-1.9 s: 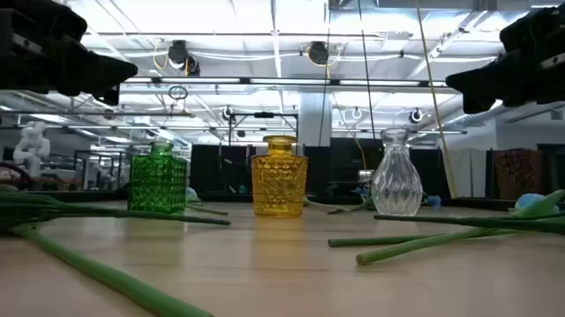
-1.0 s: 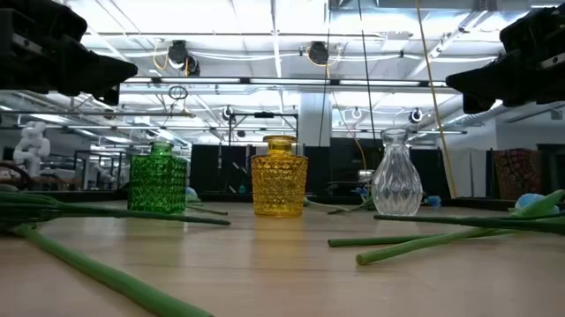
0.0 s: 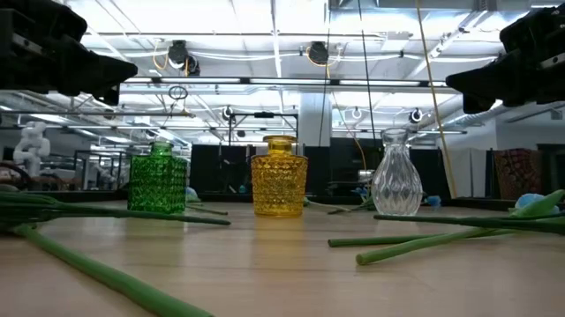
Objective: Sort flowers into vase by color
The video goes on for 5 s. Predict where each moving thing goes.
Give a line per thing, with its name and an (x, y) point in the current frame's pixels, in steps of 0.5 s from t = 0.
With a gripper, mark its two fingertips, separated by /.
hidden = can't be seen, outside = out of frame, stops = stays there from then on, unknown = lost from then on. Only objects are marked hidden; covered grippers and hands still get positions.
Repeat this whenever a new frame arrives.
robot's left gripper: (136, 73)/(133, 72) (136, 73)/(133, 72) (136, 73)/(133, 72) (136, 73)/(133, 72) (136, 73)/(133, 72) (136, 73)/(133, 72) (136, 73)/(133, 72) (136, 73)/(133, 72) (136, 73)/(134, 72) (137, 55)/(135, 54) outside
robot's right gripper: (445, 82)/(445, 82) (445, 82)/(445, 82) (445, 82)/(445, 82) (445, 82)/(445, 82) (445, 82)/(445, 82) (445, 81)/(445, 81) (450, 8)/(450, 8) outside (389, 63)/(389, 64) (397, 98)/(397, 100) (394, 94)/(395, 97)

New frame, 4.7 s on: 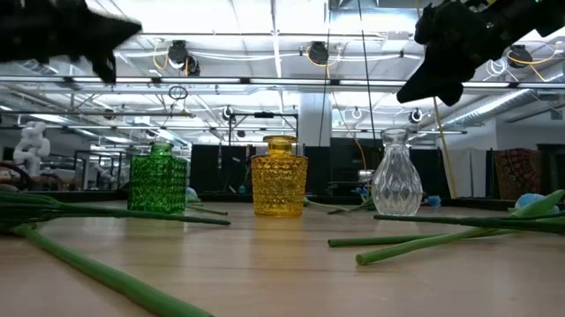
blue flower sprig: (385, 202) (385, 202) (385, 202) (385, 202) (385, 202) (385, 202) (385, 202) (385, 202) (385, 202) (385, 202) (375, 191)
robot's left gripper: (141, 19)/(140, 16) outside (226, 7)/(225, 5) (257, 61)/(257, 60) (253, 78)/(253, 77) stops
robot's right gripper: (396, 97)/(397, 100) (393, 92)/(393, 95) (396, 95)/(396, 98) (393, 116)/(395, 118) (370, 124)/(373, 127) (367, 119)/(370, 122) (368, 145)/(373, 146) (366, 166)/(385, 169) (366, 172)/(394, 177) (364, 206)/(387, 208) (371, 196)/(375, 197)

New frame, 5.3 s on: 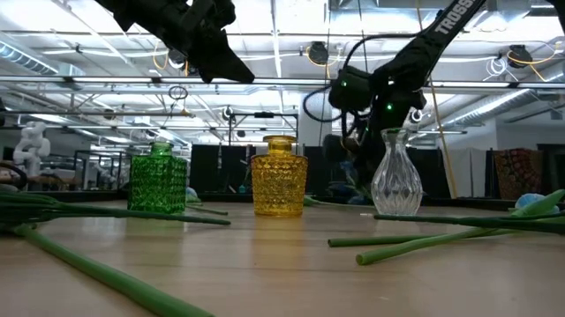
blue flower sprig: (369, 185) (379, 112) (390, 40) (383, 12) (367, 13) (356, 15) (357, 15) (357, 16) (354, 19) (351, 22) (350, 24)
robot's left gripper: (252, 81)/(252, 80) (254, 79)/(254, 78) (273, 32)/(274, 30) outside (339, 4)/outside (345, 15)/outside (349, 5)/outside (369, 4)/outside (369, 15)/(369, 13) (367, 30)/(368, 28) (366, 35)/(367, 33)
robot's right gripper: (356, 183)/(358, 183) (354, 98)/(355, 99) (376, 9)/(376, 10) outside outside outside outside outside outside outside/(343, 7) outside

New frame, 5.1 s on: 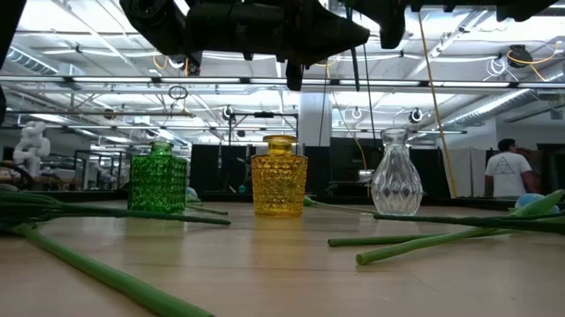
blue flower sprig: (350, 24) (350, 24) (352, 21) (360, 20) (352, 21) (335, 23) (318, 25) (304, 34) (294, 46) (286, 68) (284, 83)
robot's left gripper: (366, 35)/(367, 33) (366, 37)/(367, 34) (353, 46)/(357, 28) (283, 22)/outside (250, 53)/(254, 44) (277, 36)/(280, 21) (267, 33)/(268, 17) (238, 39)/(236, 25) (233, 47)/(230, 32) (234, 47)/(232, 34) (234, 49)/(233, 38)
robot's right gripper: outside outside outside outside outside (345, 3)/(345, 4) (320, 4)/(320, 6) (305, 22)/(306, 23) (288, 40)/(288, 41) (285, 60)/(286, 62) (283, 67)/(286, 75)

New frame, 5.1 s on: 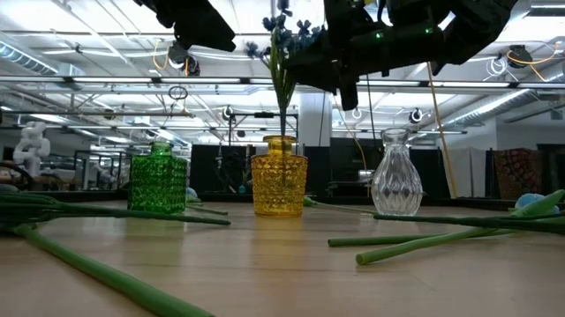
blue flower sprig: (283, 86) (281, 99) stops
blue flower sprig: (66, 211) (66, 211) (66, 211) (66, 211) (66, 211) (66, 211) (67, 212) (69, 211) (59, 152) (55, 53) (76, 32)
robot's left gripper: (234, 49)/(233, 38) (227, 58)/(224, 49) (210, 48)/(208, 36) (140, 53)/(130, 34) (63, 36)/(32, 4) (24, 124)/outside (20, 186)/outside outside outside (68, 25)/(65, 22) (88, 21)/(85, 17)
robot's right gripper: (281, 65)/(286, 75) (283, 71)/(291, 91) (315, 56)/(321, 79) (342, 52)/(345, 74) (370, 31)/(369, 57) (379, 21)/(376, 50) (379, 21)/(376, 50) outside/(367, 16) outside outside outside

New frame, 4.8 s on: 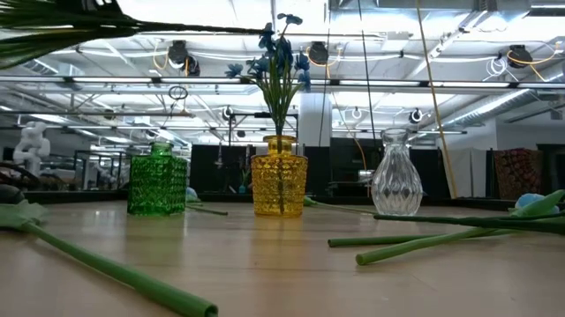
blue flower sprig: (75, 32) (78, 31) (81, 31) (84, 31) (99, 41) (110, 7) hidden hidden hidden hidden hidden
robot's left gripper: (87, 22)/(84, 18) (94, 11)/(90, 7) (96, 9)/(92, 5) (126, 18)/(121, 13) outside outside outside outside outside outside outside
robot's right gripper: outside outside/(219, 17) (228, 19)/(230, 25) (240, 26)/(240, 27) (259, 23)/(259, 23) outside outside outside outside outside outside

